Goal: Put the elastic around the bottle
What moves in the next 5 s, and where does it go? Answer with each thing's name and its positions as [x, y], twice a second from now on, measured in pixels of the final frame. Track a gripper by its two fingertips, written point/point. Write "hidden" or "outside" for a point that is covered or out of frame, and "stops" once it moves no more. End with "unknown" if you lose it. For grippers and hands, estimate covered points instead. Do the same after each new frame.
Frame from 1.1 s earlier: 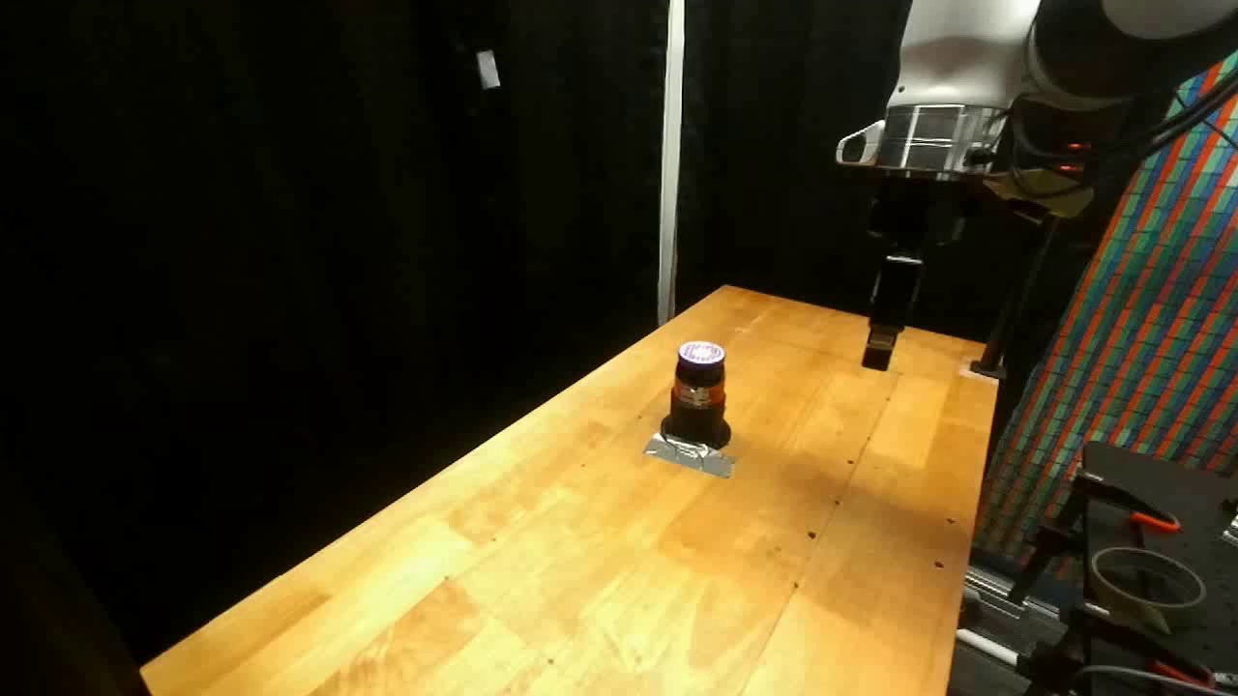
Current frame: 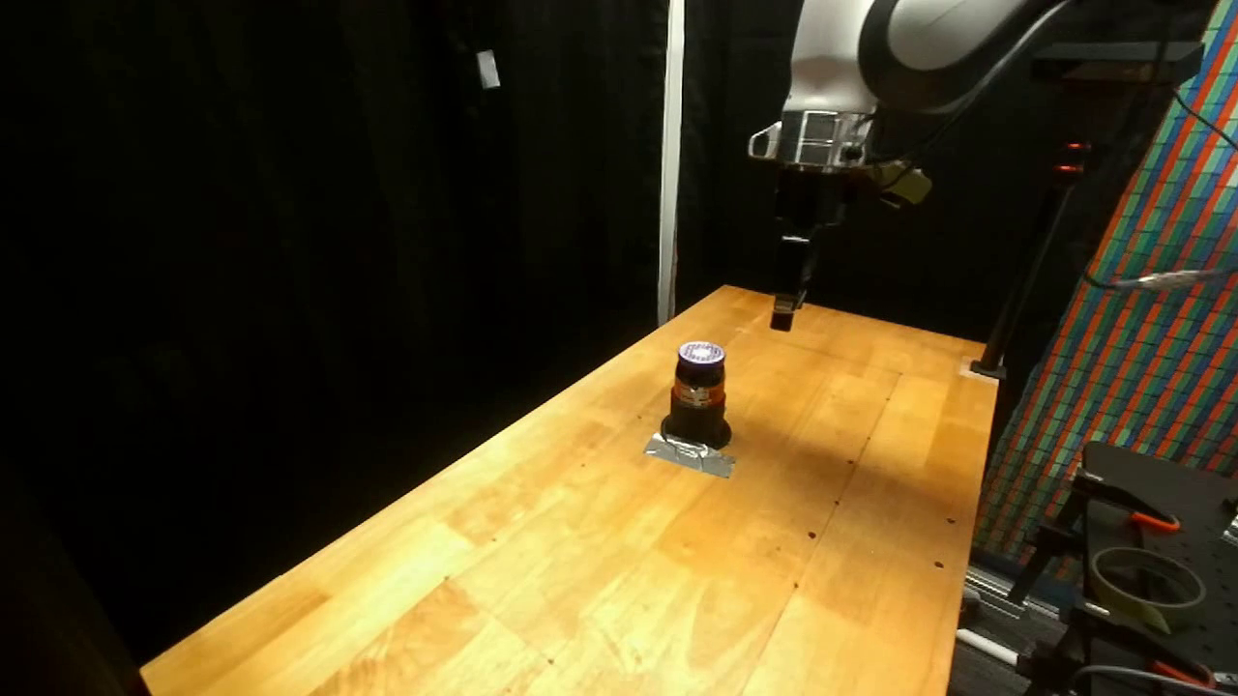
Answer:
thin elastic band: [787, 307] [741, 319] [694, 330] [677, 344] [687, 359] [697, 366] [703, 371] [716, 376] [733, 380] stops
gripper: [791, 307]/[781, 328] [733, 326]/[722, 344] [690, 334]/[675, 352] [688, 344]/[670, 364] [701, 361]/[685, 382] [710, 366]/[694, 390] [712, 365]/[693, 392] [734, 366]/[712, 394] [794, 381]/[773, 413] [790, 394]/[779, 422] [772, 391]/[770, 399]

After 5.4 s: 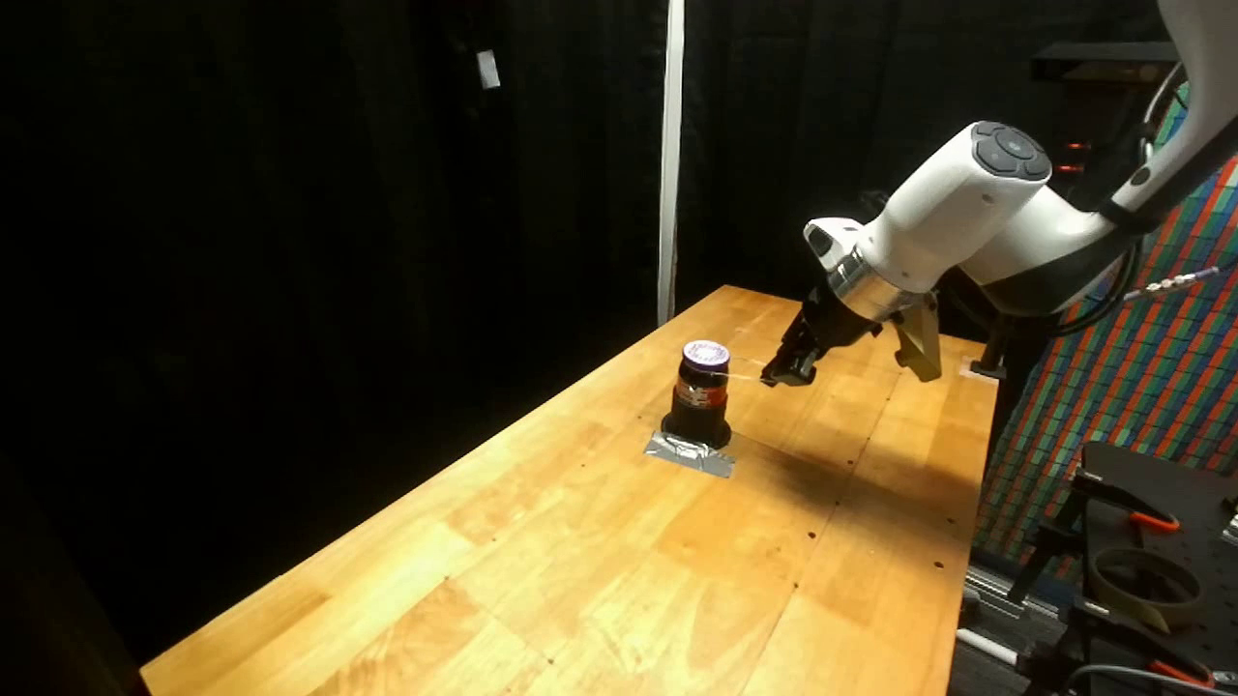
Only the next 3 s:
thin elastic band: [725, 375] [721, 376] [717, 376] [713, 377] [700, 375] stops
gripper: [767, 377]/[765, 384] [759, 385]/[758, 393] [759, 401]/[759, 411] [744, 389]/[741, 397] [750, 380]/[745, 388] [754, 361]/[739, 393] [789, 323]/[762, 376]

